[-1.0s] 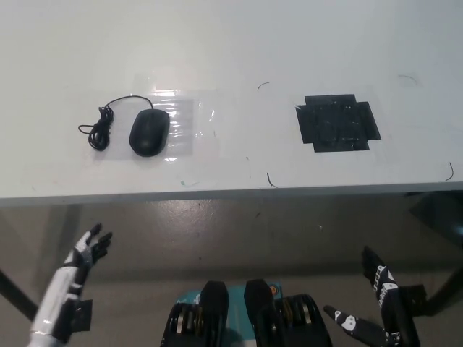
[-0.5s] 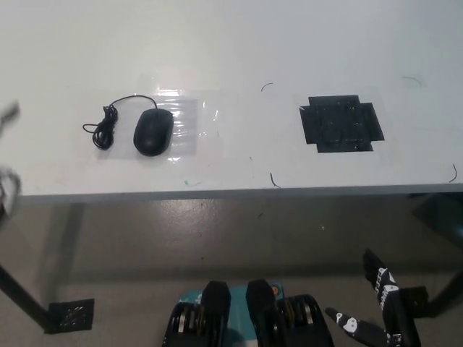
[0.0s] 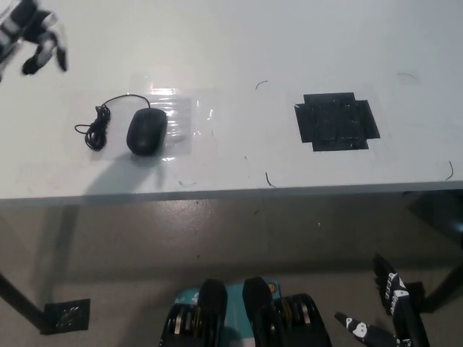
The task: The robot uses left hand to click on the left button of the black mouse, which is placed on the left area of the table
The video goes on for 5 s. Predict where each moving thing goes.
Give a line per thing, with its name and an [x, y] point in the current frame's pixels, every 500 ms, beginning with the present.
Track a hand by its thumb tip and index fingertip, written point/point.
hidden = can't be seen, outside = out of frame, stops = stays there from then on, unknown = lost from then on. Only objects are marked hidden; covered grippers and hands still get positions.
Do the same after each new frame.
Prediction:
left robot hand: outside [132, 22]/[140, 40] [117, 27]/[119, 54] [148, 17]/[142, 50] [153, 46]/[138, 80] [162, 50]/[143, 80] [168, 51]/[145, 77] [170, 58]/[143, 83] [177, 67]/[148, 92] [181, 74]/[152, 98] [180, 79]/[151, 105]
right robot hand: [336, 314]/[377, 254] [353, 325]/[397, 266] [356, 327]/[401, 267] [359, 334]/[402, 272] [362, 334]/[404, 271] [362, 334]/[405, 270] [364, 334]/[406, 270] [365, 332]/[408, 268] stops

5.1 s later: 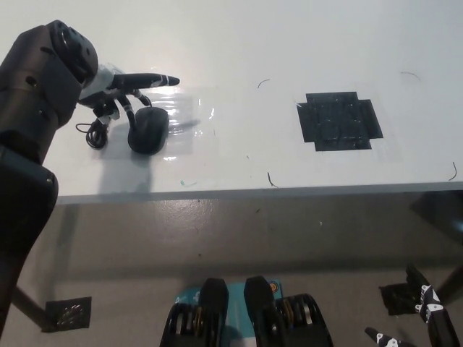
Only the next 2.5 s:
left robot hand: [179, 81]/[150, 106] [176, 88]/[145, 113] [175, 94]/[145, 119] [172, 45]/[148, 74] [154, 7]/[154, 19] [189, 200]/[177, 188]
right robot hand: [365, 329]/[409, 265] [365, 329]/[409, 265] [365, 329]/[409, 265] [365, 330]/[407, 267] [364, 339]/[406, 275] [383, 328]/[405, 299]

